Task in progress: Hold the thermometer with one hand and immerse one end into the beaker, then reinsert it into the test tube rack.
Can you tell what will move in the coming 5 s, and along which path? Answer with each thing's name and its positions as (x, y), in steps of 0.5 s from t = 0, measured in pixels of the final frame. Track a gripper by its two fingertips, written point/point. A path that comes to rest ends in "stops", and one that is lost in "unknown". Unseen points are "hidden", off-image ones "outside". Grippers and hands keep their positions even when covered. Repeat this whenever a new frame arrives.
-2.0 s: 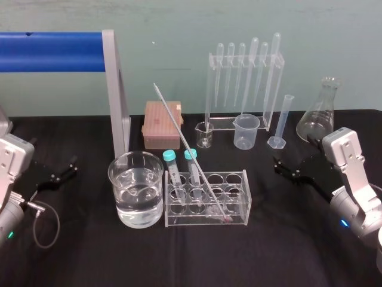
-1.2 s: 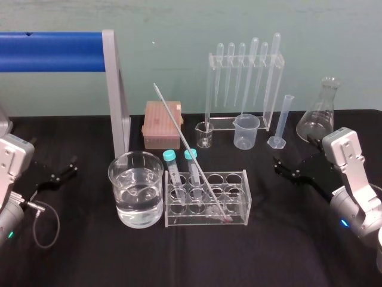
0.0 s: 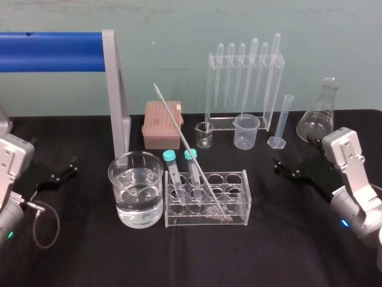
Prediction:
glass thermometer: (191, 152) (191, 152) (191, 152) (191, 152) (191, 152) (191, 152) (192, 152) (191, 143) (181, 121) (160, 102) (139, 83)
robot's right gripper: (275, 153)/(306, 136) (247, 131)/(274, 118) (180, 130)/(202, 108) (152, 127)/(176, 106) (149, 127)/(173, 106) (152, 123)/(169, 109) (160, 118)/(165, 114) (163, 116)/(165, 114) (167, 72)/(170, 70) (183, 18)/(185, 16) (118, 10)/(120, 8)

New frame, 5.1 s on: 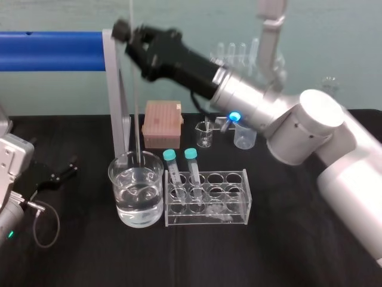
glass thermometer: (135, 79) (131, 117) (129, 130) (128, 134) (128, 137) (127, 136) (129, 135) (129, 135) (129, 135) (129, 135) (130, 123)
robot's right gripper: (113, 27)/(115, 25) (108, 85)/(110, 83) (108, 89)/(109, 87) (104, 98)/(106, 96) (104, 99)/(106, 97) (104, 98)/(106, 96) stops

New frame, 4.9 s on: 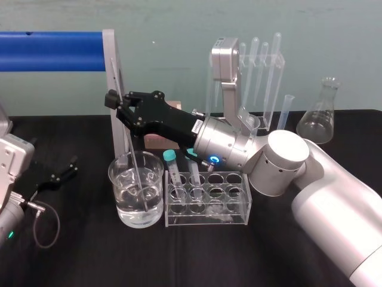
glass thermometer: (129, 135) (133, 74) (167, 88) (201, 101) (218, 115) (210, 131) (206, 144) (204, 148) (199, 149) (194, 150) (193, 151)
robot's right gripper: (105, 96)/(107, 94) (111, 18)/(114, 16) outside (212, 57)/(214, 55) (202, 74)/(204, 72) (191, 96)/(193, 94) (186, 109)/(188, 107) (185, 109)/(187, 107) (179, 111)/(189, 103) (173, 115)/(194, 98) (260, 107)/(291, 98)

